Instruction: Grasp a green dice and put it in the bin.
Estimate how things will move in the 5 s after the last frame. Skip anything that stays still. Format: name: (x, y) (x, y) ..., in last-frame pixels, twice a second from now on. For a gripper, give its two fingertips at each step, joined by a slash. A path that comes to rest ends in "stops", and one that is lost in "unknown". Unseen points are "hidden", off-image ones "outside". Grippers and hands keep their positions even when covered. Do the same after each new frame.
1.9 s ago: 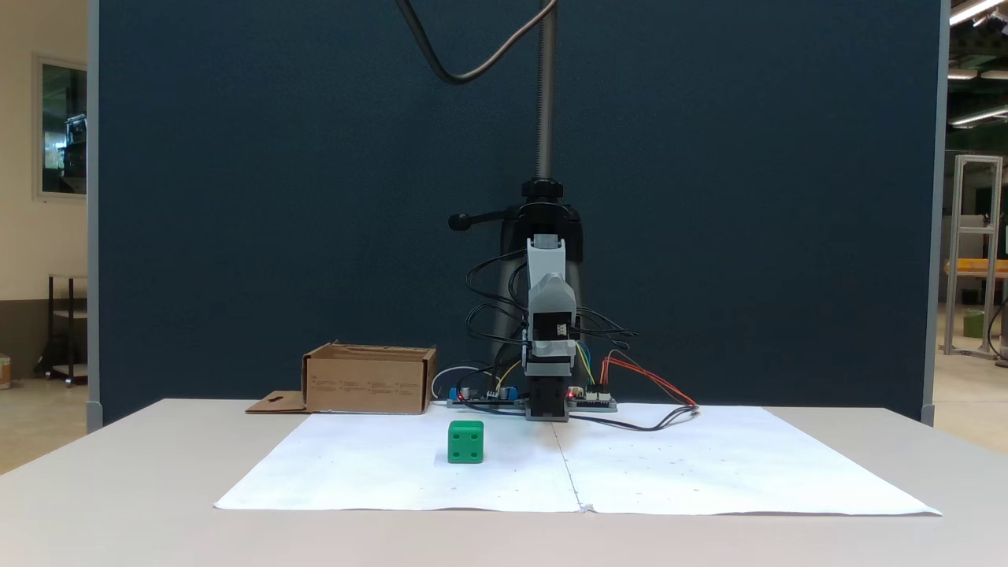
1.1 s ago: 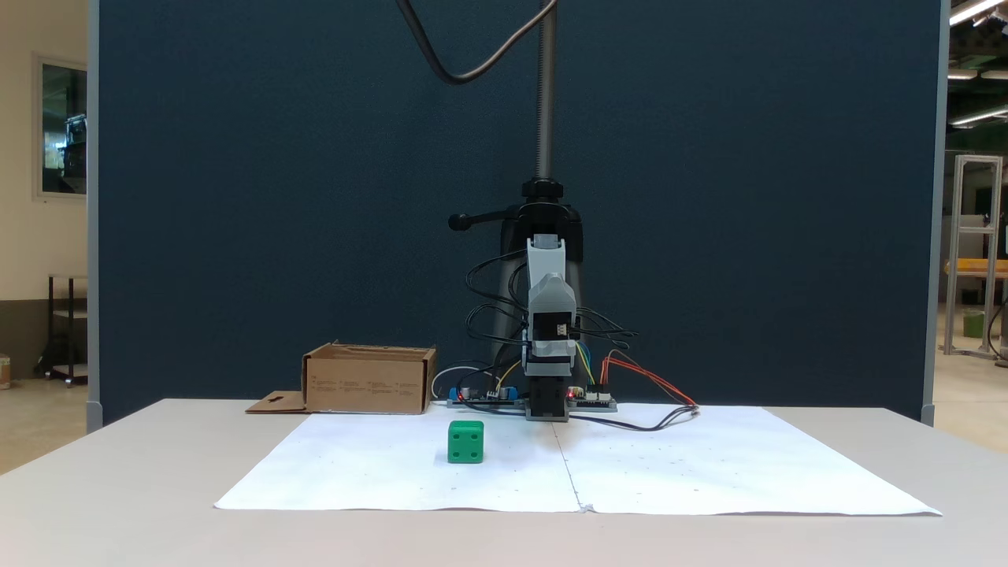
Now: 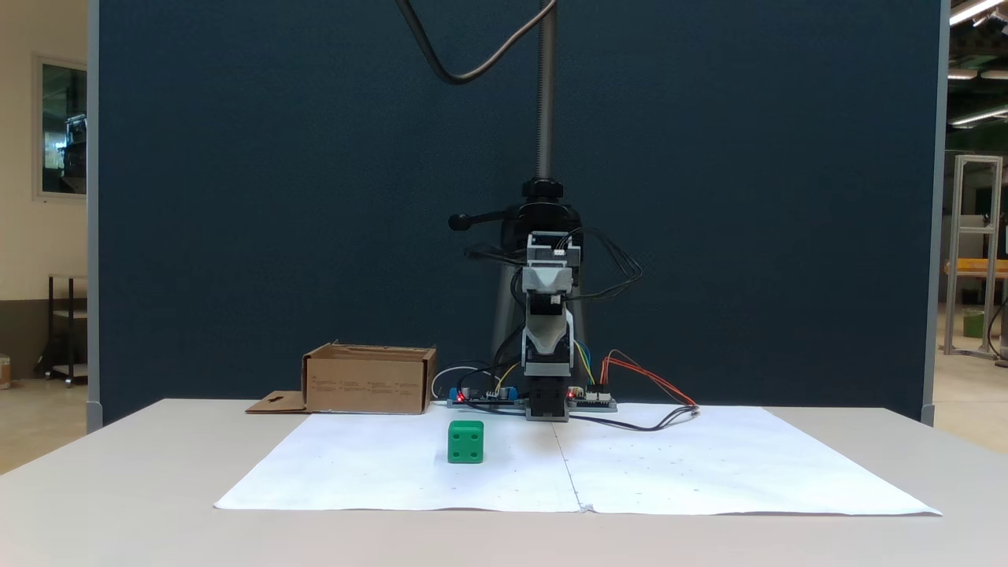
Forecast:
grey robot gripper: (547, 287)/(545, 351) (543, 266)/(545, 312) (540, 307)/(545, 321) (512, 300)/(520, 318) (482, 316)/(494, 327) (468, 339)/(481, 343) (466, 357)/(478, 358) (464, 375)/(474, 373) (464, 391)/(473, 388) (463, 408)/(473, 404) (461, 427)/(472, 422)

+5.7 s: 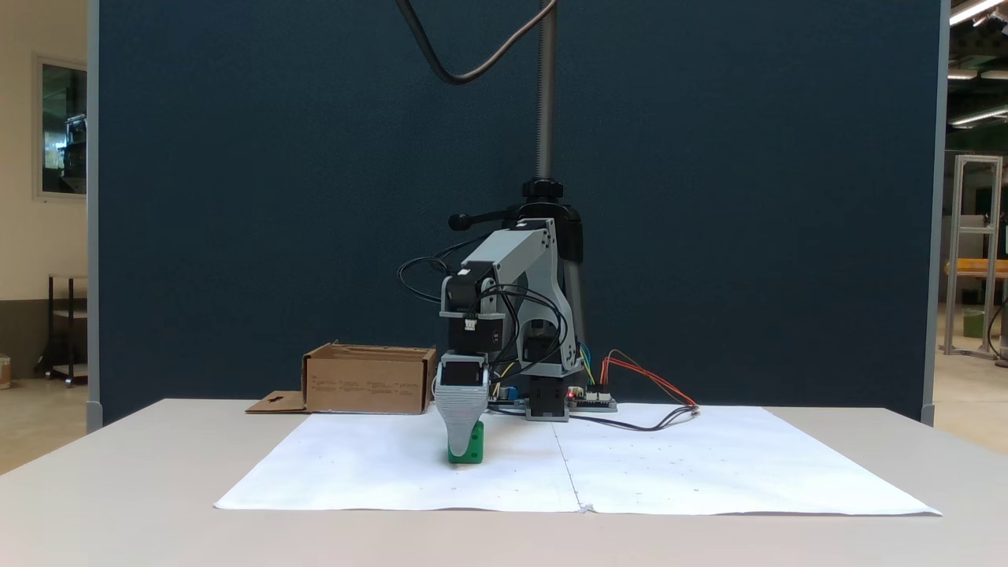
green dice: (465, 441) (460, 425) (455, 410) (436, 371) (397, 299) (332, 306) (361, 313) (358, 348) hidden hidden hidden
grey robot gripper: (458, 454)/(469, 447) (453, 441)/(465, 435) (449, 428)/(461, 422) (425, 388)/(442, 386) (372, 306)/(402, 315) (307, 304)/(342, 323) (339, 318)/(375, 328) (337, 319)/(377, 332) (321, 291)/(365, 317) (358, 243)/(398, 293) (543, 219)/(545, 283)

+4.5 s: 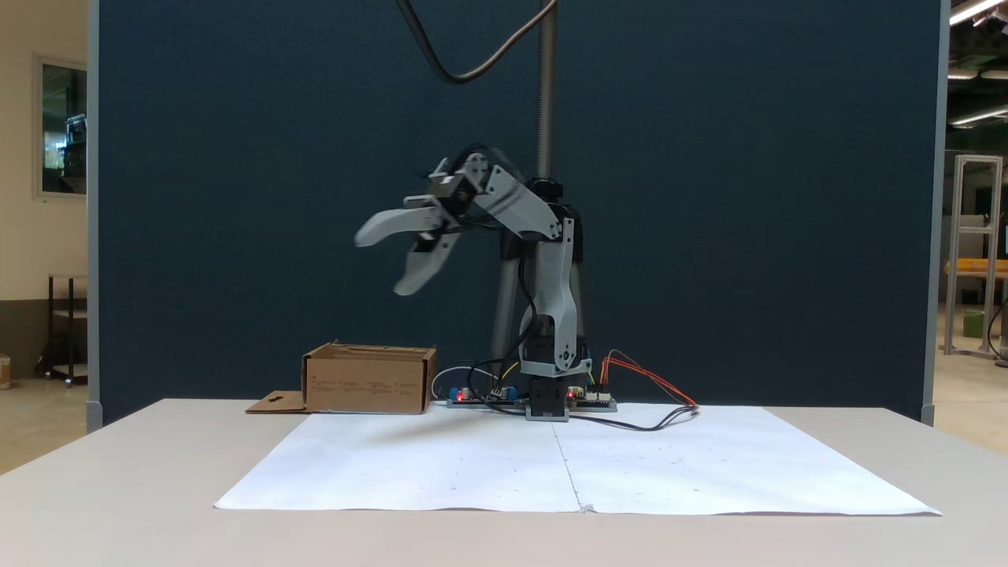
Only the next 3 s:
grey robot gripper: (358, 243)/(398, 293) (543, 219)/(545, 283) (570, 307)/(564, 359) (547, 291)/(545, 360) (546, 317)/(543, 392) (547, 314)/(545, 389) (547, 306)/(547, 381)

